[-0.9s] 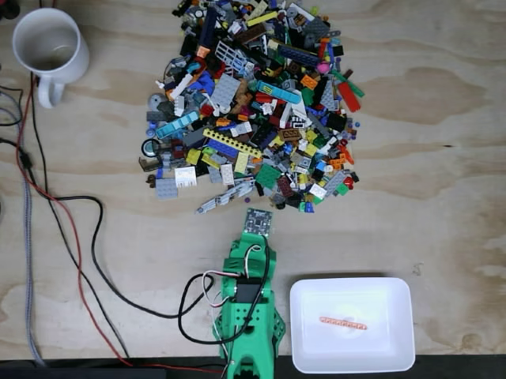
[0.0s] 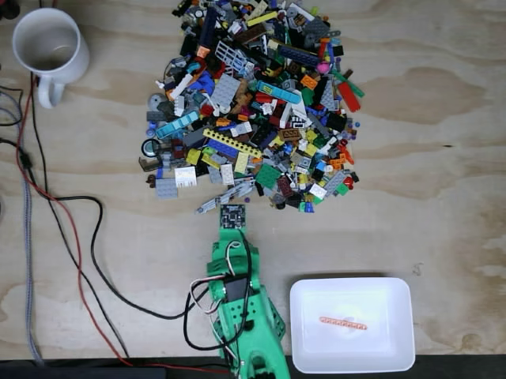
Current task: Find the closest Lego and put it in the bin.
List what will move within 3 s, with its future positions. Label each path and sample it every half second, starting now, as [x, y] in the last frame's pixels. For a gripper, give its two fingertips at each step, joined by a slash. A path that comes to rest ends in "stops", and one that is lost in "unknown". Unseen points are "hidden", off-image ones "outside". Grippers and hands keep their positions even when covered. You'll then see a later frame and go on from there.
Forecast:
gripper: [237, 248]/[235, 248] [228, 225]/[221, 218] [226, 214]/[220, 207] [223, 215]/[222, 214] [281, 201]/[280, 200] [347, 291]/[346, 289] [339, 323]/[339, 320]

